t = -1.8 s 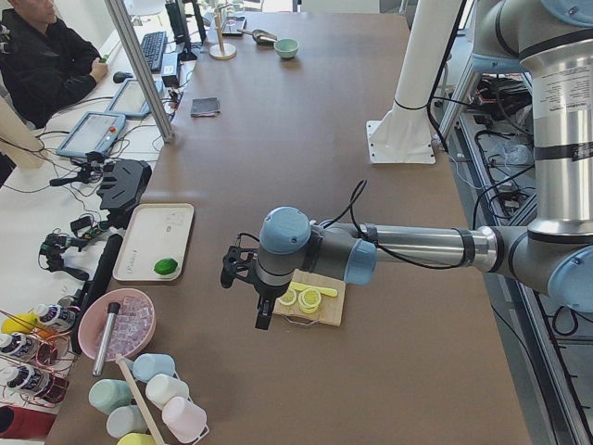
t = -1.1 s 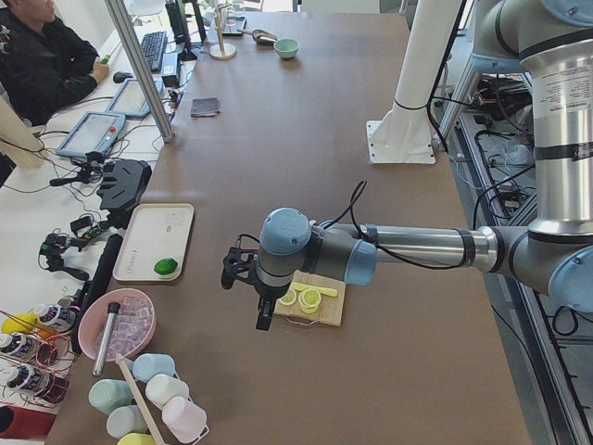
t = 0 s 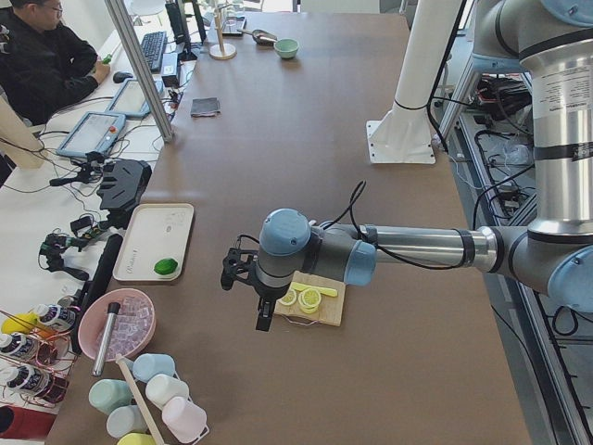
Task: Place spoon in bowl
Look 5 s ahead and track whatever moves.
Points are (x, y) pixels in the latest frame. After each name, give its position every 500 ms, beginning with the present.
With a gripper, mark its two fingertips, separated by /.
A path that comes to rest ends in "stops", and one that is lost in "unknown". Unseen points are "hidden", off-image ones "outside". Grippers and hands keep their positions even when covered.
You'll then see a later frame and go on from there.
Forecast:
green bowl: (286, 48) (286, 48) (286, 48) (286, 48) (286, 48) (286, 48) (287, 48) (288, 48) (287, 51) (284, 61) (281, 71)
robot's left gripper: (262, 325)/(269, 291) (260, 322)/(268, 288) (253, 309)/(262, 275) (240, 293)/(252, 261) (239, 297)/(250, 265) (239, 297)/(251, 265) (239, 297)/(251, 265) (238, 295)/(249, 263) (237, 293)/(248, 261) (239, 285)/(251, 253) (254, 268)/(265, 239)
robot's right gripper: (299, 10)/(298, 3) (299, 11)/(298, 4) (298, 11)/(297, 4) (289, 12)/(286, 5) (284, 31)/(280, 24) (285, 42)/(282, 36) (289, 48)/(285, 42) (289, 51)/(287, 48) (286, 49)/(286, 49) (278, 48)/(278, 48) (282, 67)/(282, 67)

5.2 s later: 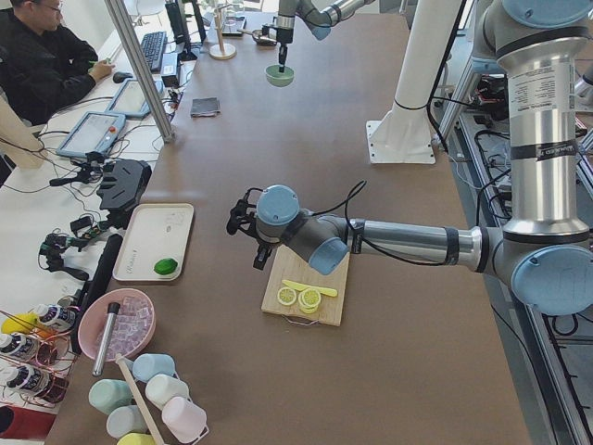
green bowl: (280, 75) (285, 96) (287, 113) (288, 129) (288, 135) stops
robot's left gripper: (262, 261)/(274, 234) (273, 253)/(286, 228) (275, 247)/(289, 223) (275, 247)/(289, 224) (277, 247)/(291, 225) (281, 255)/(295, 234) (288, 249)/(298, 232) (290, 246)/(296, 236) (290, 248)/(296, 238) (291, 250)/(296, 242) (295, 242)/(297, 240)
robot's right gripper: (282, 78)/(282, 78) (286, 97)/(286, 96) (292, 118)/(292, 117) (291, 130)/(291, 129) (289, 130)/(291, 126) (288, 109)/(292, 103) (288, 100)/(292, 95) stops

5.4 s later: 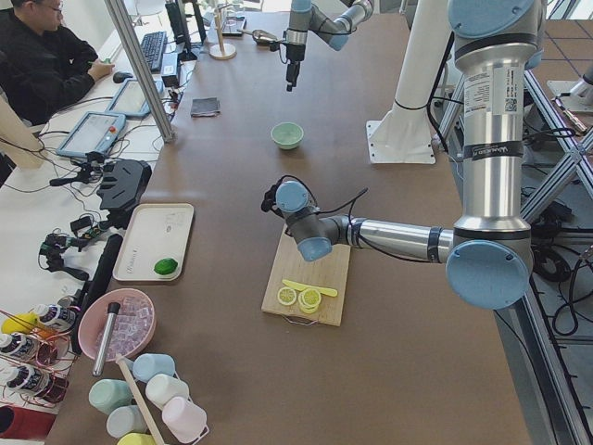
robot's left gripper: (299, 223)/(300, 221) (281, 178)/(281, 176) (286, 136)/(286, 134) (292, 127)/(293, 125) (288, 131)/(288, 129) (281, 132)/(281, 130) (280, 136)/(280, 129) (274, 144)/(276, 123) (251, 170)/(258, 150) (228, 228)/(240, 205) (215, 292)/(233, 263)
robot's right gripper: (290, 95)/(294, 91) (290, 93)/(294, 89) (288, 91)/(293, 87) (288, 85)/(292, 81) (290, 72)/(294, 69) (290, 71)/(293, 67) (289, 70)/(293, 66) (285, 60)/(288, 55) (292, 40)/(292, 34) (301, 19)/(299, 13) (303, 14)/(301, 7)

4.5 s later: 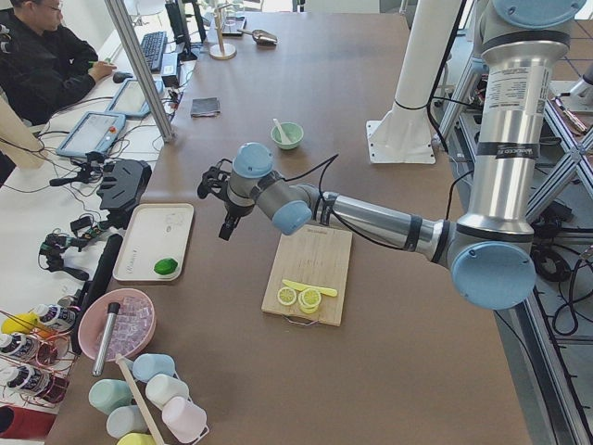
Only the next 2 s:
robot's left gripper: (226, 234)/(239, 210) (215, 297)/(233, 268) (226, 331)/(241, 298) (238, 325)/(248, 291) (256, 319)/(264, 285)

